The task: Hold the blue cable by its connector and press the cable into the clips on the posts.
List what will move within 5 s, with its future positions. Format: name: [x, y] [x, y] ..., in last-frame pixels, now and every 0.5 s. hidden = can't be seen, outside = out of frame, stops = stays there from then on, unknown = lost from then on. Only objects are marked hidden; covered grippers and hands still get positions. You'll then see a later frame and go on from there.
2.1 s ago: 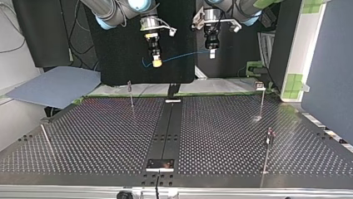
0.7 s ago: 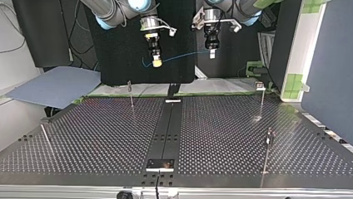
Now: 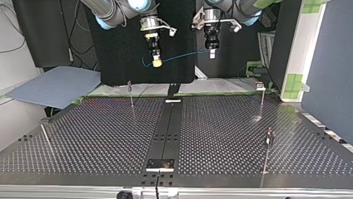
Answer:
blue cable: [183, 56] [183, 56] [183, 56] [183, 56] [183, 56] [183, 56] [183, 56] [184, 52] [186, 48] stops
robot's right gripper: [158, 63] [158, 63] [158, 63] [158, 63] [158, 63] [158, 63] [158, 63] [164, 57] stops

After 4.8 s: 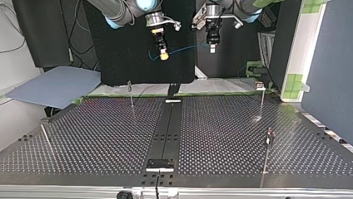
blue cable: [186, 48] [189, 50] [190, 63] [194, 74] [200, 84] [209, 94] [220, 103] [231, 110] [239, 117] [240, 118] [239, 122]
robot's left gripper: [213, 52] [216, 56] [221, 66] [225, 76] [235, 89] [249, 100] [268, 112] [286, 127] [301, 133] [306, 137] [302, 145]
robot's right gripper: [164, 56] [166, 58] [164, 69] [157, 86] [159, 98] [163, 105] [171, 113] [179, 116] [185, 121] [181, 123] [176, 125]

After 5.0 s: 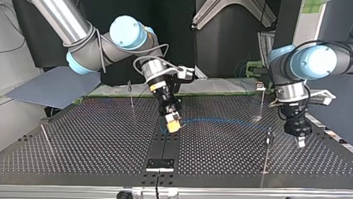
blue cable: [239, 122] [238, 124] [235, 133] [237, 137] [237, 138] [238, 139] [238, 140] stops
robot's left gripper: [302, 145] [302, 151] [303, 161] [302, 162] [302, 162] [304, 157] [298, 152] [293, 147] [290, 138] [272, 120] [269, 109]
robot's right gripper: [176, 125] [170, 128] [164, 139] [167, 143] [163, 156] [161, 167] [161, 166] [163, 165] stops

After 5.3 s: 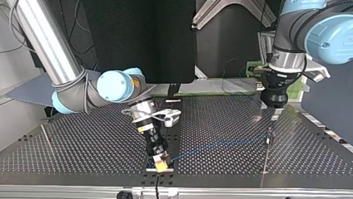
robot's left gripper: [270, 113] [276, 121] [276, 121] [275, 121] [275, 121] [272, 121] [251, 129] [260, 137] [253, 144] [257, 151] [257, 149]

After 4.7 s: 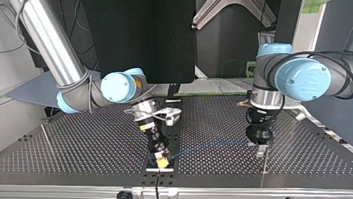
blue cable: [238, 142] [238, 143] [235, 129] [233, 119] [231, 113] [229, 108] [228, 106] [228, 104] [226, 104] [223, 105] [220, 103]
robot's left gripper: [256, 150] [258, 148] [251, 138] [229, 123] [214, 109] [208, 101] [202, 94] [194, 90] [187, 86] [177, 86] [173, 80]
robot's right gripper: [165, 160] [165, 159] [165, 148] [163, 137] [159, 127] [156, 119] [154, 106] [151, 90] [146, 78] [139, 68] [132, 58]

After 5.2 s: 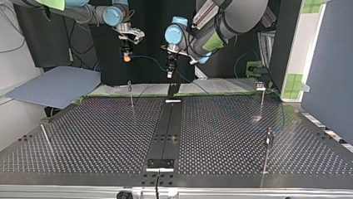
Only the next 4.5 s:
blue cable: [218, 102] [217, 95] [211, 82] [206, 72] [202, 75] [200, 77] [199, 79] [199, 81] [199, 84] [199, 88]
robot's left gripper: [170, 77] [165, 71] [165, 66] [156, 68] [150, 73] [147, 79] [146, 81] [145, 83] [147, 86] [149, 91]
robot's right gripper: [129, 57] [122, 67] [111, 71] [105, 72] [99, 79] [94, 83] [92, 86] stops

